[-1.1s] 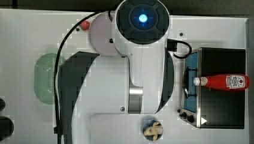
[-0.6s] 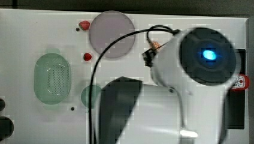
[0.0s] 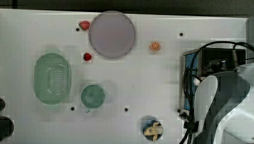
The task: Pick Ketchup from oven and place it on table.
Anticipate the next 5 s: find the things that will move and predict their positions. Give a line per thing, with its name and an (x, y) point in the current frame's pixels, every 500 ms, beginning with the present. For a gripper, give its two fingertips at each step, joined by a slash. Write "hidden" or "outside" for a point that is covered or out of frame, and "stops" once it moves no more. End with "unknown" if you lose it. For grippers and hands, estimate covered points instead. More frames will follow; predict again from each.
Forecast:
red ketchup bottle: (223, 82) (223, 82) (223, 82) (221, 83) (220, 84) (218, 53) (189, 60) (160, 68) (131, 76) (132, 81) hidden
gripper: (217, 96)/(211, 71) (239, 89)/(236, 65) (241, 102)/(242, 80) (234, 91)/(235, 71) (227, 94)/(227, 79) (239, 60)/(238, 39) (152, 50)/(142, 35) (132, 69)/(123, 58) (142, 76)/(134, 67) (142, 84)/(133, 72) (143, 76)/(133, 62)

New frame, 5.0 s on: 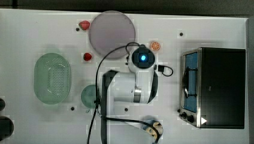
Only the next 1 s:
gripper: (143, 78)/(133, 64) (146, 56)/(131, 35) (146, 58)/(129, 36)

